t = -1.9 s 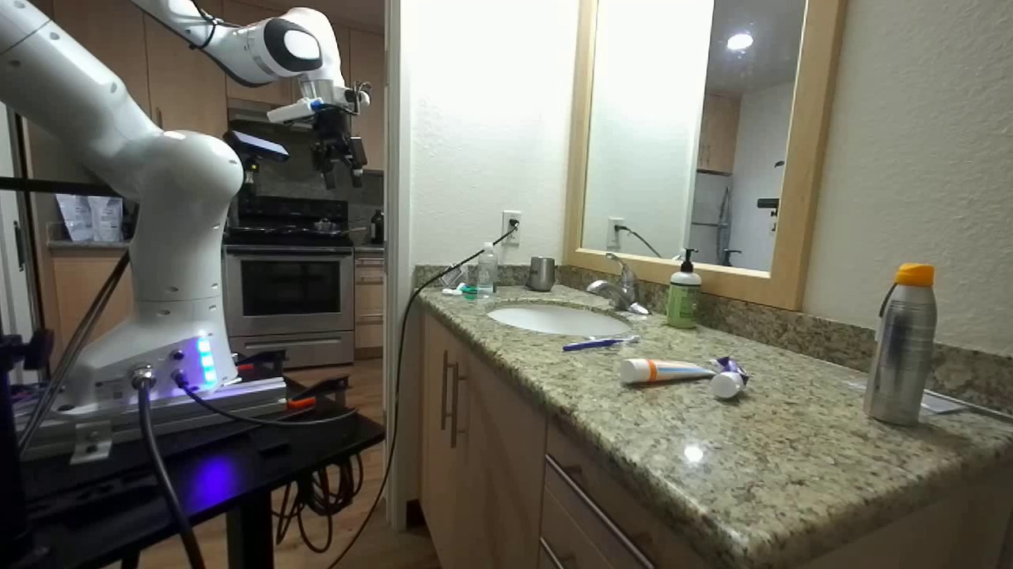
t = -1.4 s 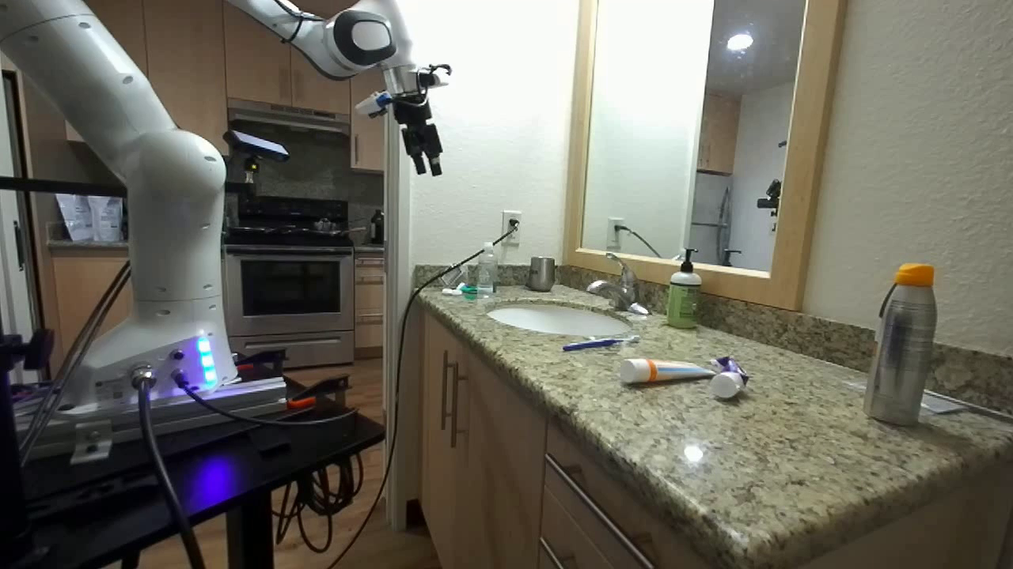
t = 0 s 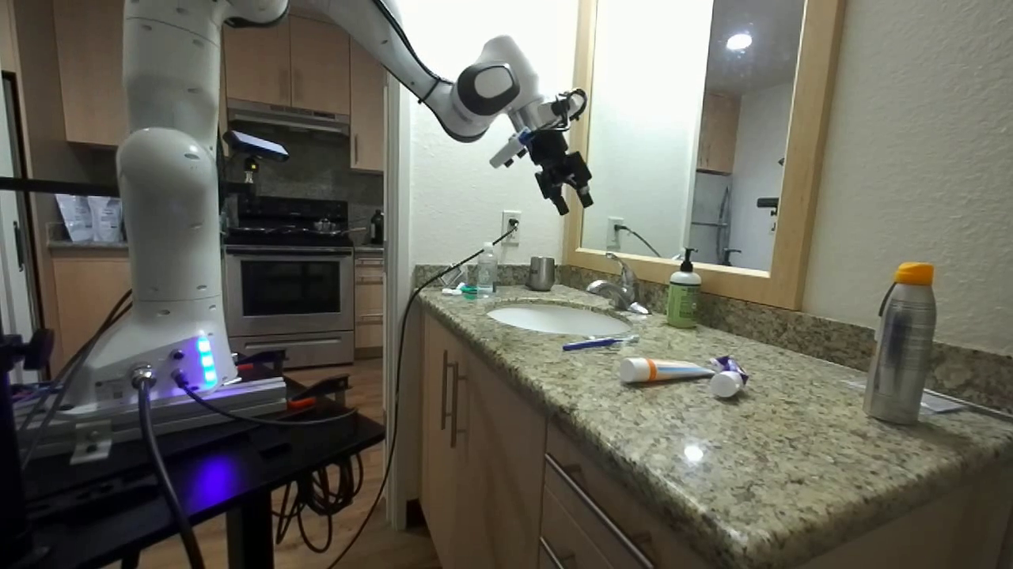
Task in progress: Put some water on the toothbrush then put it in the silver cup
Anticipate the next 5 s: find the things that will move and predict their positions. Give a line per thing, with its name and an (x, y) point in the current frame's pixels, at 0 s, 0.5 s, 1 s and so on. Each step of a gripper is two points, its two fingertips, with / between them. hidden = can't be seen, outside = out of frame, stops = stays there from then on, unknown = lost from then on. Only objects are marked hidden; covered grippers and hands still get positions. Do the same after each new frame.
gripper: (588, 206)/(565, 214) (622, 258)/(604, 269) (612, 260)/(587, 267) (581, 286)/(550, 282) (583, 296)/(553, 293) (607, 323)/(585, 322) (603, 336)/(579, 331) (614, 339)/(585, 329) (646, 352)/(611, 339) (636, 329)/(602, 323) (616, 328)/(584, 323)

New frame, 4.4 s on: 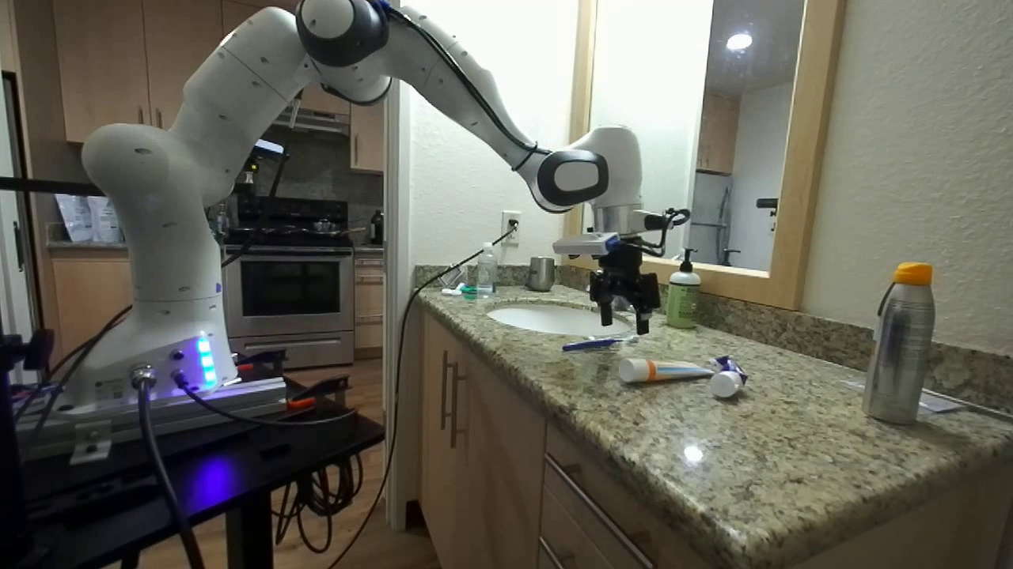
blue and white toothbrush: (598, 343) (598, 343) (598, 343) (598, 343) (598, 343) (598, 343) (598, 342) (598, 341) (593, 332) (572, 315) (543, 301)
gripper: (643, 334)/(608, 327) (623, 327)/(591, 322) (605, 329)/(573, 323) (602, 335)/(571, 328) (597, 342)/(567, 334) (599, 346)/(569, 337) (591, 347)/(576, 343) (585, 345)/(582, 344) (584, 339)/(581, 339) (565, 319)/(561, 319) (539, 305)/(535, 305)

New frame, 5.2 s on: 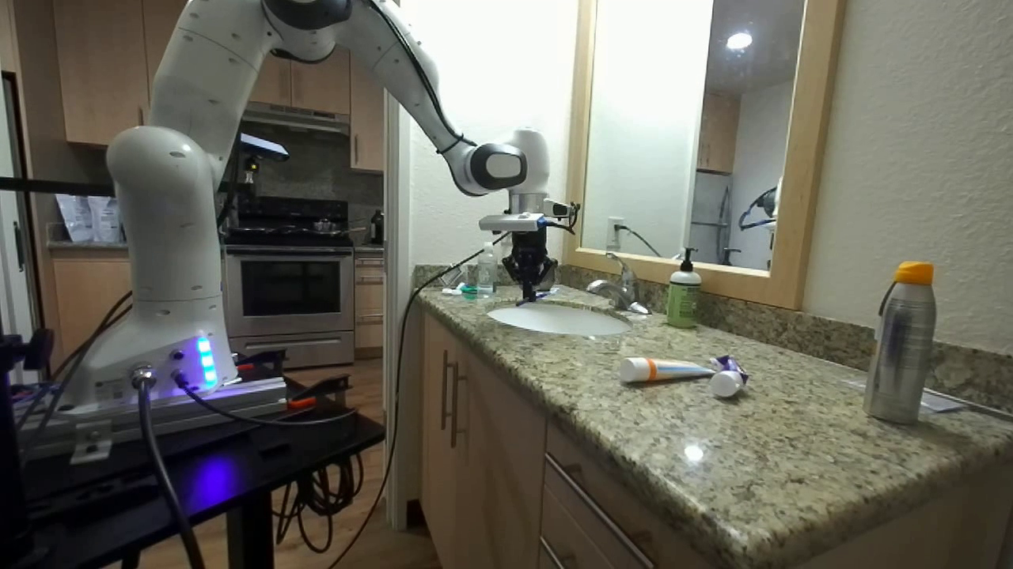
blue and white toothbrush: (537, 297) (537, 299) (537, 301) (554, 294) (555, 298) (556, 302) (559, 305) (564, 305) (570, 305) (567, 307) (559, 310)
gripper: (532, 302)/(528, 301) (531, 303)/(527, 302) (531, 305)/(528, 305) (547, 298)/(544, 298) (547, 304)/(544, 303) (548, 306)/(545, 305) (551, 308)/(548, 307) (556, 308)/(553, 307) (563, 309)/(560, 308) (558, 311)/(556, 310) (550, 313)/(547, 312)

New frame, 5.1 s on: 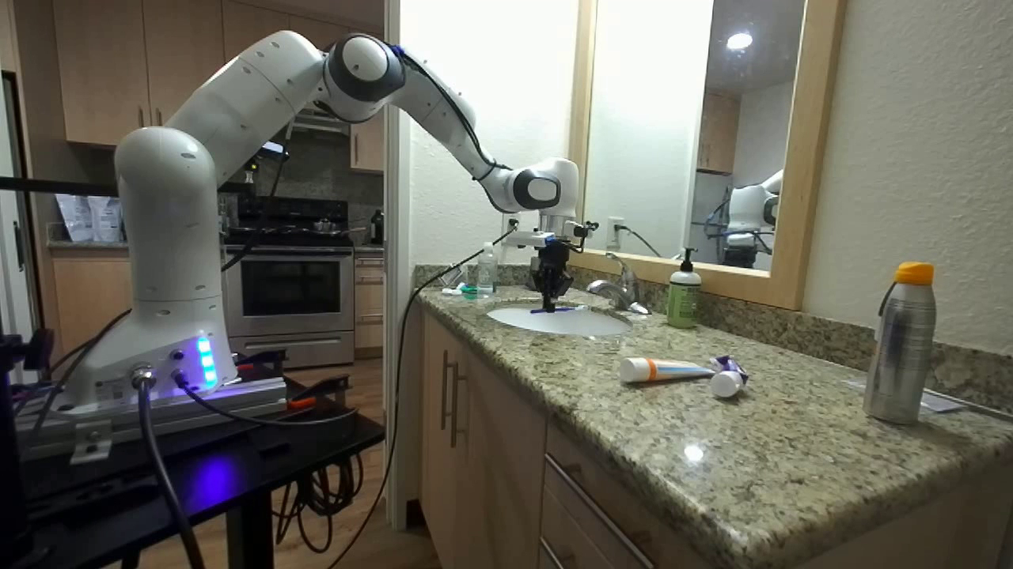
blue and white toothbrush: (559, 310) (559, 310) (560, 308) (566, 309) (563, 306) (544, 274) (524, 243) (503, 213) (481, 183) (490, 154) (501, 167)
gripper: (550, 313)/(547, 312) (550, 313)/(547, 312) (552, 312)/(550, 311) (560, 312)/(557, 312) (555, 314)/(552, 314) (538, 295)/(534, 294) (523, 244)/(519, 243) (481, 230)/(478, 231) (483, 183)/(480, 185) (492, 152)/(489, 154) (500, 162)/(498, 164)

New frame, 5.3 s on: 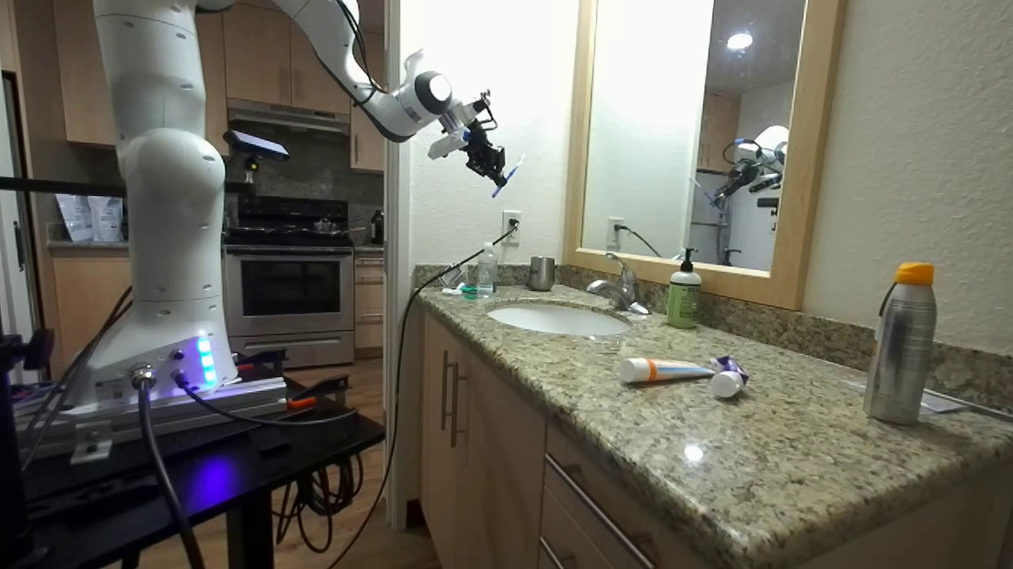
blue and white toothbrush: (506, 179) (509, 177) (527, 171) (546, 165) (556, 169) (564, 173) (560, 184) (544, 200) (536, 211) (538, 215) (541, 218)
gripper: (504, 184)/(501, 185) (504, 184)/(502, 184) (509, 182)/(506, 181) (542, 172)/(540, 172) (552, 176)/(549, 176) (559, 176)/(557, 176) (565, 206)/(562, 207) (544, 227)/(541, 227) stops

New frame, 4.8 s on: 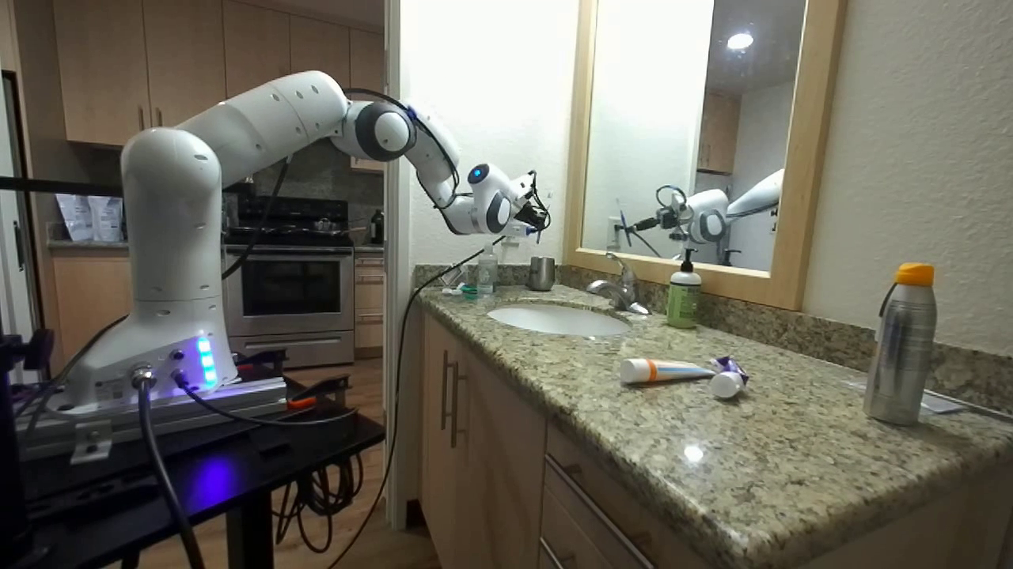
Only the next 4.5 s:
blue and white toothbrush: (540, 218) (543, 217) (546, 215) (549, 215) (552, 215) (547, 213) (542, 212) (536, 216) (525, 244) (515, 273)
gripper: (541, 227)/(538, 227) (542, 224)/(539, 224) (544, 223)/(542, 223) (545, 223)/(540, 223) (550, 223)/(534, 222) (551, 230)/(529, 229) (545, 229)/(523, 227) (535, 212)/(513, 212) stops

